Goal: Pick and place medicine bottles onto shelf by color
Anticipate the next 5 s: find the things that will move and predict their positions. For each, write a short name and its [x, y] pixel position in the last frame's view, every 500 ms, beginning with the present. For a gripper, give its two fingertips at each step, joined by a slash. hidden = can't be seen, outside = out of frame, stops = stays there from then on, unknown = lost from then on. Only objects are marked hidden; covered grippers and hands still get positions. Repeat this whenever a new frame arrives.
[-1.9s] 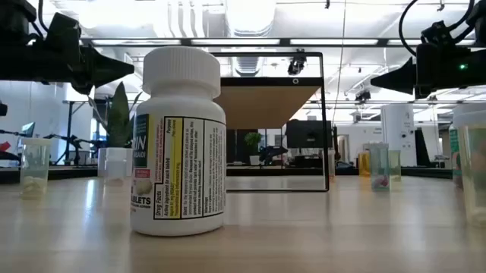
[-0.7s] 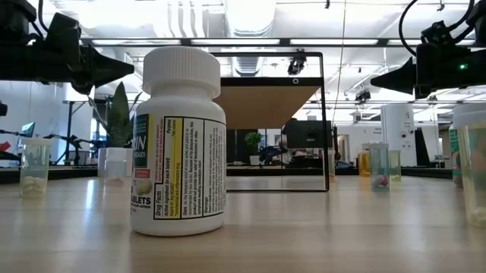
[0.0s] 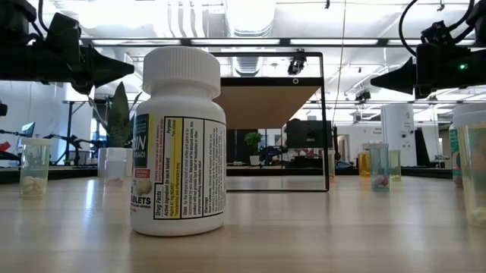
slim pale amber vial with white cap: [330, 165] [330, 165] [330, 165] [330, 165] [330, 165] [330, 165] [323, 169] [314, 173] stops
robot's right gripper: [369, 97]/[369, 97] [368, 91]/[368, 91] [367, 58]/[367, 58] [355, 84]/[355, 84] [346, 88]/[351, 92] [333, 121]/[338, 124] [326, 143]/[333, 143] [322, 162]/[329, 162] [316, 150]/[317, 149] [307, 156]/[306, 155] [312, 167]/[312, 168]

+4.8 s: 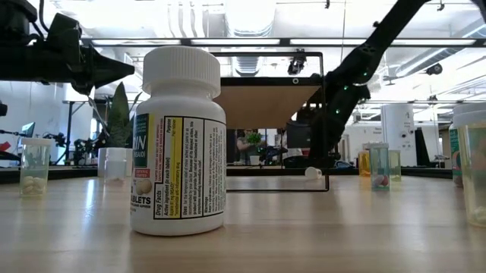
slim pale amber vial with white cap: [313, 174] [319, 174] [325, 174] [331, 174] [334, 173] [337, 173] [346, 173] [342, 136] hidden hidden hidden
robot's right gripper: [306, 164]/[306, 165] [330, 158]/[330, 159] [336, 145]/[328, 144] [338, 163]/[324, 161] [333, 172]/[321, 170] [338, 177]/[327, 175] [338, 177]/[335, 177] [330, 145]/[330, 146] [274, 61]/[276, 65] [231, 78]/[234, 82] [223, 89]/[226, 92]

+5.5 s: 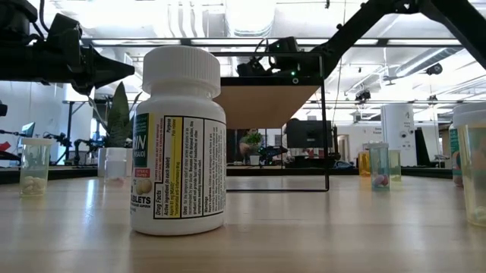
slim pale amber vial with white cap: hidden hidden hidden hidden hidden hidden hidden hidden hidden [233, 70] [236, 55]
robot's left gripper: [135, 79]/[135, 78] [135, 79]/[135, 78] [135, 79]/[135, 78] [135, 79]/[135, 78] [135, 79]/[135, 78] [135, 79]/[135, 78] [135, 79]/[135, 78] [135, 79]/[135, 78] [135, 79]/[135, 78] [134, 58]/[134, 57] [142, 25]/[142, 20]
robot's right gripper: [223, 95]/[227, 99] [224, 99]/[228, 103] [231, 101]/[236, 105] [236, 79]/[241, 84] [227, 94]/[232, 98] [224, 108]/[228, 110] [227, 115]/[230, 116] [226, 110]/[227, 110] [239, 83]/[239, 86] [244, 73]/[245, 75] [241, 57]/[242, 60]

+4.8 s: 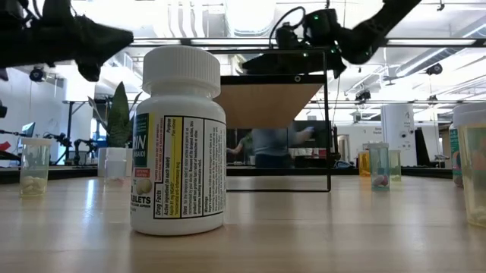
slim pale amber vial with white cap: [239, 65] [232, 40] [228, 24] [229, 21] [229, 21] [225, 23] hidden hidden hidden hidden hidden
robot's left gripper: [138, 43]/[138, 41] [175, 22]/[178, 11] [220, 10]/outside [229, 16]/[231, 3] [234, 8]/[234, 2] [231, 4]/outside [230, 58]/[232, 56] [237, 92]/[239, 90] [233, 100]/[236, 99] [232, 102]/[235, 101] [230, 104]/[234, 103]
robot's right gripper: [243, 63]/[244, 67] [237, 47]/[237, 50] [234, 32]/[234, 36] [234, 26]/[233, 30] [234, 26]/[233, 30] [234, 26]/[233, 36] [270, 53]/[272, 57] [278, 47]/[278, 48] stops

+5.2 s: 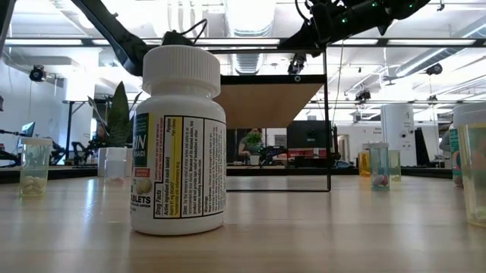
orange pill bottle with white cap: [365, 164] [365, 164] [365, 164] [365, 164] [365, 164] [365, 164] [365, 164] [357, 143] hidden hidden hidden
robot's left gripper: [229, 103]/[235, 101] [217, 74]/[222, 71] [194, 66]/[194, 62] [164, 63]/[164, 63] stops
robot's right gripper: [278, 48]/[278, 48] [278, 48]/[278, 49] [281, 54]/[282, 54] [319, 84]/[325, 84] [346, 122]/[364, 123] [356, 149]/[376, 148] [353, 155]/[368, 154] [351, 144]/[365, 143] [304, 85]/[315, 88] [257, 94]/[265, 96] [257, 92]/[264, 95]

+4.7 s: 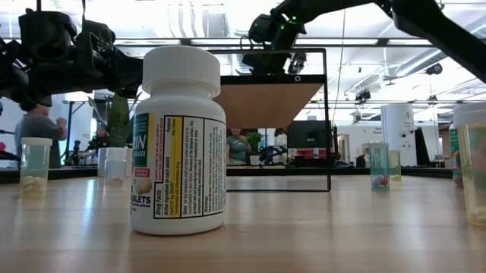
robot's right gripper: [255, 97]/[262, 99] [258, 92]/[264, 95] [258, 96]/[266, 99] [283, 53]/[289, 55] [294, 56]/[294, 56] [305, 10]/[305, 10] [308, 42]/[308, 42] [312, 54]/[312, 54] [310, 43]/[310, 43] [337, 15]/[337, 15] [434, 50]/[436, 52]

